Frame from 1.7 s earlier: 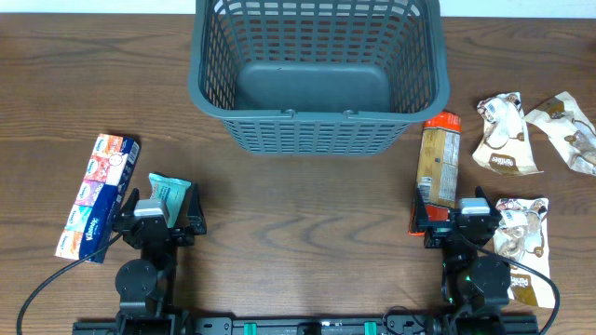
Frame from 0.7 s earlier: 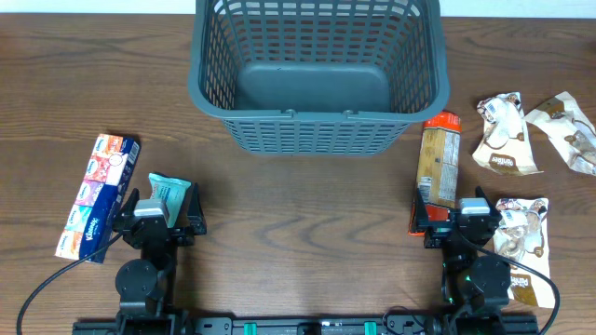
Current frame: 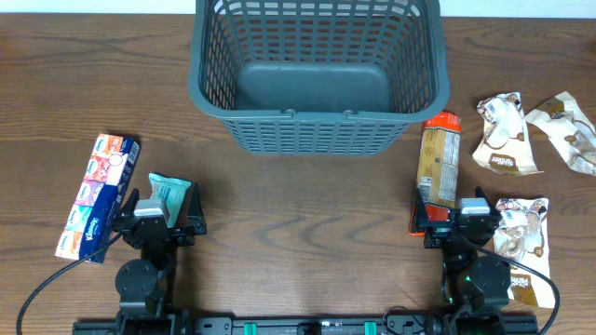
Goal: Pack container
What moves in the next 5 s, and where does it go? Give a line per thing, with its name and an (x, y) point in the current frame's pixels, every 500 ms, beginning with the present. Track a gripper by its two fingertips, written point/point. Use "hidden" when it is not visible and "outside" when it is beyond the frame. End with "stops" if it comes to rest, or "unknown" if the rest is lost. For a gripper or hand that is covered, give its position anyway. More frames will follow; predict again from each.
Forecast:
robot's right gripper: (421, 190)/(473, 188) (426, 184)/(479, 184) (461, 166)/(518, 173) (442, 156)/(493, 161) (447, 152)/(491, 169) (445, 149)/(489, 159) (432, 145)/(474, 151) (420, 148)/(459, 153) (420, 154)/(455, 158) (433, 155)/(442, 156) (437, 152)/(440, 152)

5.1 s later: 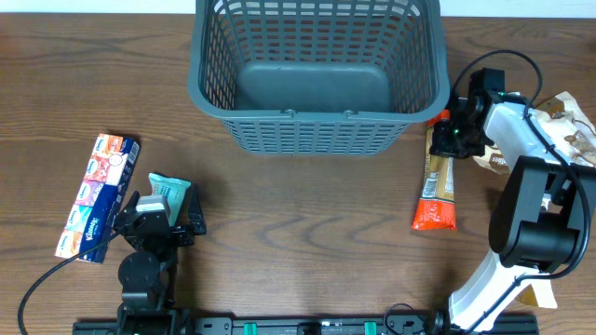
spaghetti packet with orange ends: (439, 169) (472, 93) (472, 43) (440, 18) (372, 48) (330, 82) (326, 94) (322, 103) stops
robot's right gripper: (438, 150)/(441, 150) (475, 62)/(478, 62) outside outside (323, 28)/(324, 24) (319, 81)/(319, 78) (316, 94)/(322, 68) outside (561, 68)/outside (507, 153)/(554, 165) (505, 202)/(553, 220)

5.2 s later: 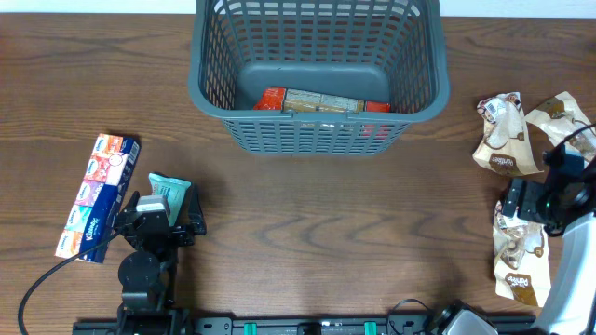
cream and brown pouch: (522, 251) (522, 251) (522, 251) (522, 250) (522, 244) (521, 233) (521, 227) (539, 200) (545, 120) (460, 43) (344, 53)
robot's right gripper: (507, 196)/(557, 207) (506, 199)/(550, 203) (496, 213)/(540, 219) (494, 222)/(538, 227) (496, 223)/(530, 228) (508, 220)/(519, 221) (509, 215)/(517, 217) (539, 191)/(546, 193) (563, 82)/(569, 82) outside (308, 57)/(308, 56)

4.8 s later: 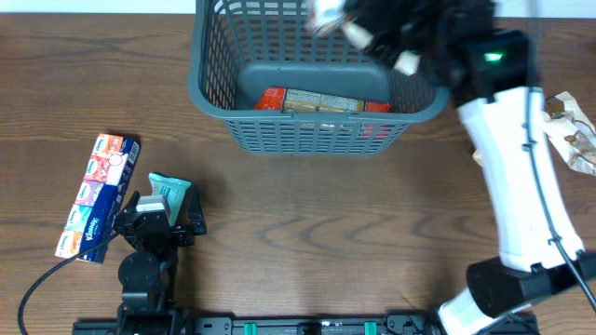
cream and brown pouch: (363, 35) (315, 79) (312, 91) (311, 99) stops
robot's right gripper: (336, 25)/(337, 23) (308, 82)/(309, 81) (313, 113)/(319, 67) (361, 30)/outside (548, 41)/outside (504, 87)/(546, 84) (488, 117)/(525, 115) (485, 129)/(522, 132) (484, 124)/(522, 133) (487, 137)/(508, 142) (489, 139)/(490, 139)

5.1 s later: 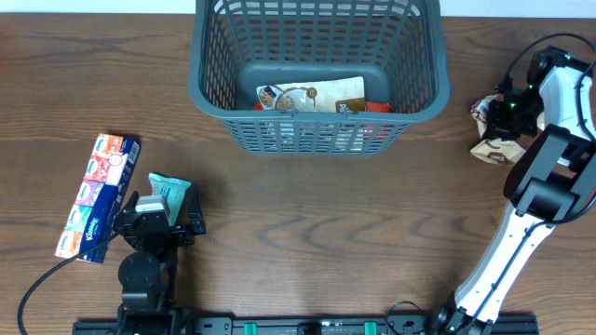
cream and brown pouch: (501, 129) (508, 73) (468, 28) (331, 24) (319, 74) (321, 86) (322, 93) stops
robot's right gripper: (488, 138)/(488, 139) (501, 67)/(501, 67) outside (334, 4)/(334, 4) (324, 72)/(324, 72) (326, 97)/(333, 74) (333, 58)/(347, 30) (551, 47)/(590, 35) outside outside (549, 138)/(592, 137)

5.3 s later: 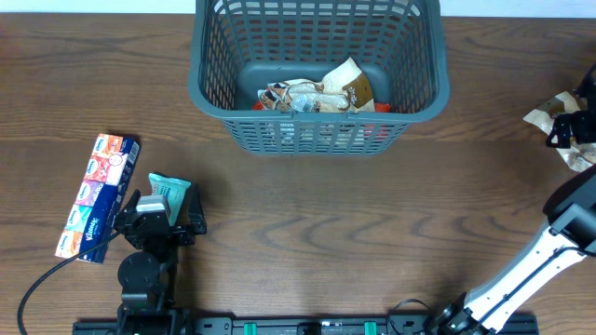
cream and brown pouch: (570, 133) (570, 133) (570, 131) (562, 122) (554, 114) (549, 111) (540, 100) (524, 38) (412, 23) (322, 50) (298, 72)
robot's right gripper: (557, 143)/outside (587, 161)/outside (566, 163)/outside (544, 150)/(585, 151) (549, 145)/(568, 146) (549, 144)/(561, 146) (534, 133)/(546, 135) (538, 60)/(552, 59) (419, 3)/outside (330, 59)/(334, 44) (338, 77)/(343, 66)

